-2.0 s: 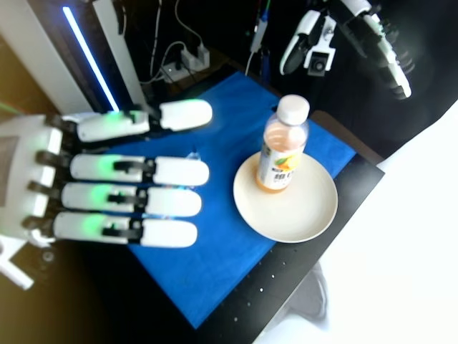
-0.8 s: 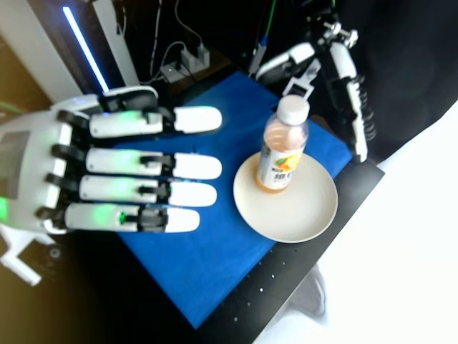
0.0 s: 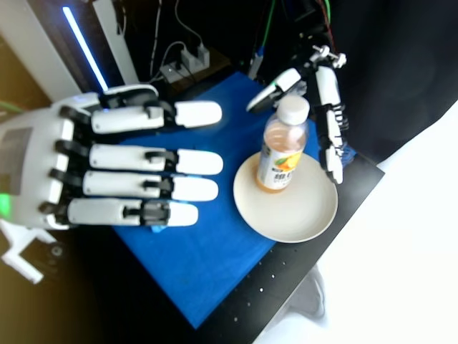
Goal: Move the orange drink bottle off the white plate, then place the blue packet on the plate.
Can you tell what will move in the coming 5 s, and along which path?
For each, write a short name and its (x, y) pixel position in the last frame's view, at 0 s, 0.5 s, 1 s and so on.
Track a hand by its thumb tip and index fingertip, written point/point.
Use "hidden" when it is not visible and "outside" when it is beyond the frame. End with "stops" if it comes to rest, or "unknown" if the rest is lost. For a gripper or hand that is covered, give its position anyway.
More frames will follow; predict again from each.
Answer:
orange drink bottle: (283, 145) (280, 145) (277, 143) (278, 128) (279, 110) (262, 89) (239, 81) (237, 89) (236, 94) (237, 99) (239, 102)
left robot hand: (157, 95)/(220, 113) (158, 91)/(222, 100) (158, 89)/(222, 98) (158, 89)/(222, 96) (158, 88)/(222, 93) (158, 87)/(223, 91) (160, 86)/(226, 91) (161, 87)/(228, 92) (162, 87)/(228, 92) (163, 86)/(230, 91) (162, 83)/(229, 85)
right robot hand: (248, 109)/(339, 181) (237, 111)/(325, 195) (246, 136)/(286, 182) (246, 125)/(279, 162) (245, 109)/(276, 142) (230, 87)/(253, 116) (212, 74)/(225, 105) (211, 79)/(223, 113) (210, 83)/(225, 122) (206, 82)/(233, 126) (207, 72)/(248, 122)

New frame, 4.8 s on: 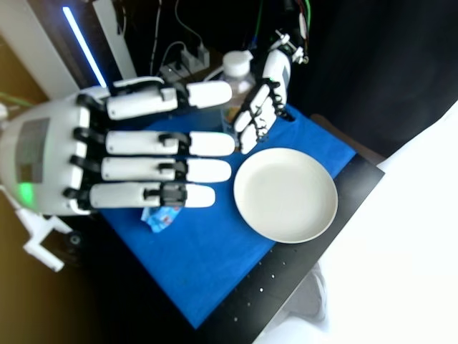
blue packet: (173, 193) (173, 193) (173, 193) (173, 193) (173, 193) (173, 193) (176, 192) (193, 186) (213, 190) (251, 181) (272, 174)
left robot hand: (164, 86)/(230, 91) (160, 80)/(228, 79) (156, 68)/(227, 57) (153, 95)/(225, 92) (158, 137)/(226, 143) (166, 168)/(223, 174) (169, 181)/(206, 190) (182, 174)/(214, 180) (201, 174)/(231, 177) (239, 167)/(268, 166) (262, 159)/(290, 156)
right robot hand: (204, 81)/(238, 128) (210, 63)/(259, 116) (223, 51)/(285, 102) (232, 49)/(300, 95) (232, 49)/(300, 94) (230, 47)/(298, 93) (229, 47)/(296, 94) (230, 47)/(296, 95) (231, 47)/(298, 96) (233, 44)/(301, 91) (230, 37)/(300, 86)

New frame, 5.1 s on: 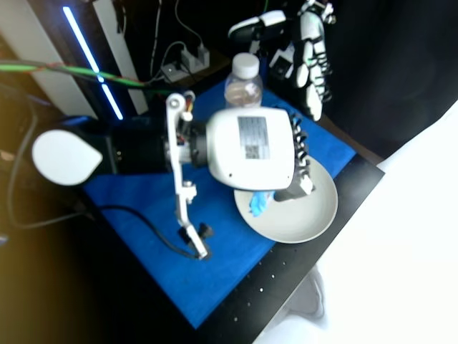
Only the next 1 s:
blue packet: (276, 173) (288, 188) (293, 194)
left robot hand: (266, 158)/(293, 154) (281, 150)/(343, 131) (269, 132)/(350, 105)

